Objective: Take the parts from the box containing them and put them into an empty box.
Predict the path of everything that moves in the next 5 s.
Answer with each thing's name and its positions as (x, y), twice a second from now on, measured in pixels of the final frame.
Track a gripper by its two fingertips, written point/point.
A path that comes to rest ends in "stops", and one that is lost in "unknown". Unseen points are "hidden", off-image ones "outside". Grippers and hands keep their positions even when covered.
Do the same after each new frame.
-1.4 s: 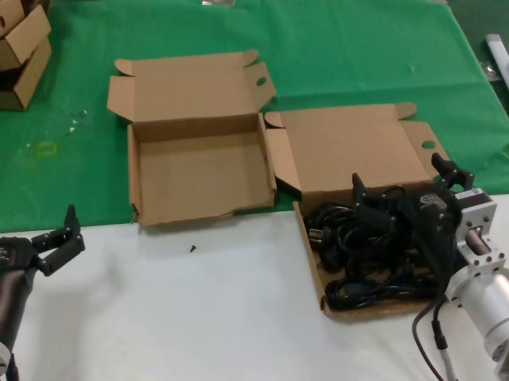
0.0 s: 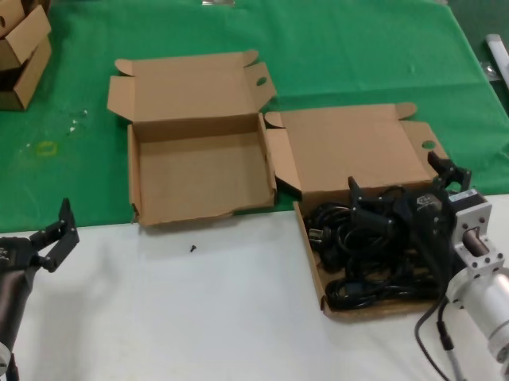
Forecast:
black bundled power cord: (374, 228) (374, 228) (374, 228) (374, 228) (374, 228) (374, 227) (372, 223) (371, 215) (355, 197) (271, 161) (209, 145)
robot's left gripper: outside/(73, 202) (14, 200)/(58, 197) (27, 197)/(47, 195) (33, 196)/(41, 195) stops
robot's right gripper: (355, 180)/(432, 155) (349, 197)/(408, 135) (396, 236)/(403, 151) (415, 272)/(395, 191) (408, 258)/(391, 186) (402, 244)/(389, 189) (398, 234)/(391, 204) (398, 223)/(395, 210) (385, 193)/(383, 181) (296, 156)/(294, 144) (229, 148)/(228, 137)

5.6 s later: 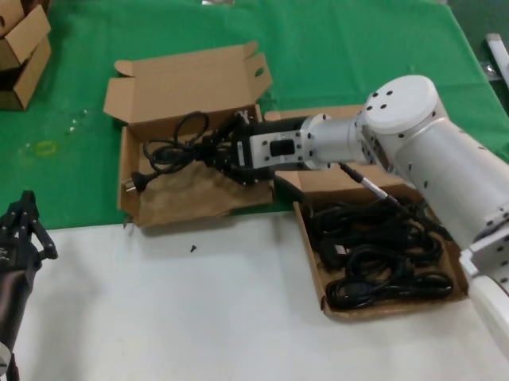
robot's left gripper: (34, 196)/(40, 195) (34, 196)/(40, 195) (34, 196)/(40, 195) (34, 196)/(40, 195) (34, 196)/(40, 195) (33, 196)/(41, 195) (19, 198)/(53, 196) (4, 203)/(66, 199) outside/(76, 204) stops
robot's right gripper: (201, 158)/(199, 148) (203, 166)/(200, 151) (220, 154)/(217, 125) (271, 140)/(277, 78) (305, 157)/(325, 80) (298, 160)/(328, 81) (293, 158)/(340, 86) (302, 157)/(362, 97) (323, 160)/(393, 117) (353, 173)/(429, 148) (361, 177)/(439, 157)

